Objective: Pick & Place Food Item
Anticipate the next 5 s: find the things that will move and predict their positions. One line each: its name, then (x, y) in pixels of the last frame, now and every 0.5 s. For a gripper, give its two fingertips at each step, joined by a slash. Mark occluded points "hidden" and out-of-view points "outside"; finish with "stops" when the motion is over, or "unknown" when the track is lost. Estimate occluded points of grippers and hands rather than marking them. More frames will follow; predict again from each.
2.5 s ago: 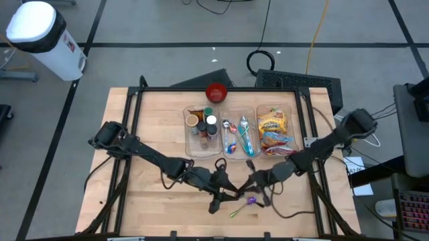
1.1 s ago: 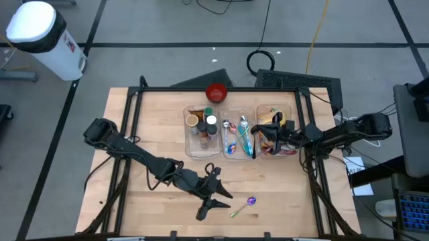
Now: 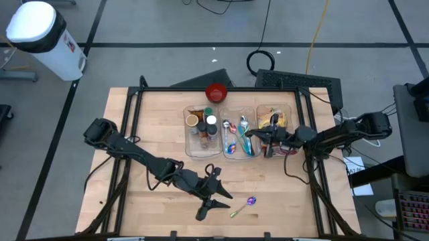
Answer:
black spoon: (251, 143) (252, 144) (254, 144) (254, 144) (248, 145) (245, 144) (239, 136) stops
robot's right gripper: (250, 130)/(250, 130) (250, 133)/(250, 133) (256, 132)/(256, 132) (258, 132)/(258, 132) (250, 135)/(250, 135) (247, 137)/(247, 137) (247, 137)/(249, 129) (245, 162)/(244, 150) (261, 200)/(259, 189) (256, 202)/(256, 192) (253, 201)/(254, 192)

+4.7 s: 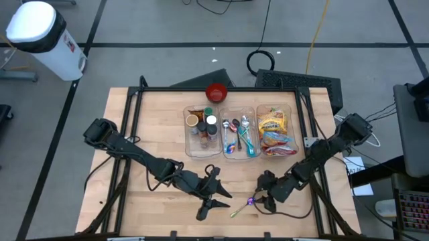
iridescent purple spoon: (244, 206) (244, 206) (246, 209) (247, 211) (245, 190) (243, 164) (243, 162) (240, 161) (238, 159) (237, 154) (240, 143)
robot's left gripper: (232, 198)/(230, 207) (232, 198)/(230, 207) (232, 198)/(230, 207) (232, 198)/(230, 207) (234, 186)/(234, 195) (236, 172)/(238, 180) (236, 167)/(238, 174) (236, 162)/(239, 169) stops
robot's right gripper: (254, 201)/(255, 191) (253, 202)/(253, 195) (254, 201)/(254, 198) (254, 203)/(254, 203) (255, 184)/(255, 184) (249, 161)/(249, 161) (247, 161)/(247, 161) (245, 160)/(245, 160) (241, 158)/(241, 158) (242, 149)/(242, 149) (242, 134)/(242, 134)

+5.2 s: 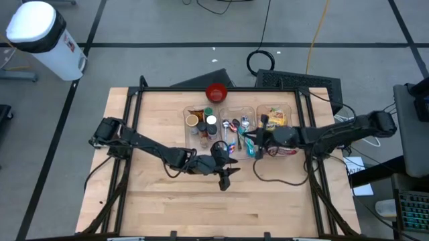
robot's left gripper: (238, 161)/(240, 168) (238, 162)/(240, 169) (238, 162)/(240, 169) (238, 162)/(240, 169) (238, 162)/(240, 169) (238, 160)/(240, 167) (216, 150)/(216, 159) (186, 145)/(186, 154) (183, 134)/(184, 142) (169, 131)/(169, 138) (166, 135)/(166, 142)
robot's right gripper: (242, 133)/(242, 133) (244, 140)/(244, 140) (245, 140)/(245, 140) (245, 143)/(245, 137) (244, 143)/(244, 134) (256, 138)/(256, 130) (269, 136)/(269, 128) (273, 135)/(273, 126) (273, 137)/(273, 129) (276, 138)/(276, 129) (279, 141)/(278, 132)

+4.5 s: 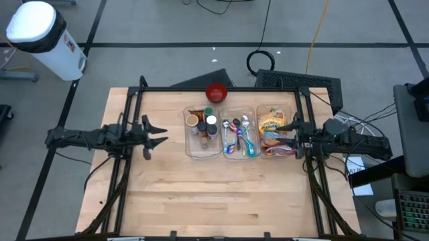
robot's right gripper: (276, 138)/(276, 129) (279, 141)/(278, 132) (272, 145)/(271, 136) (269, 145)/(269, 136) stops

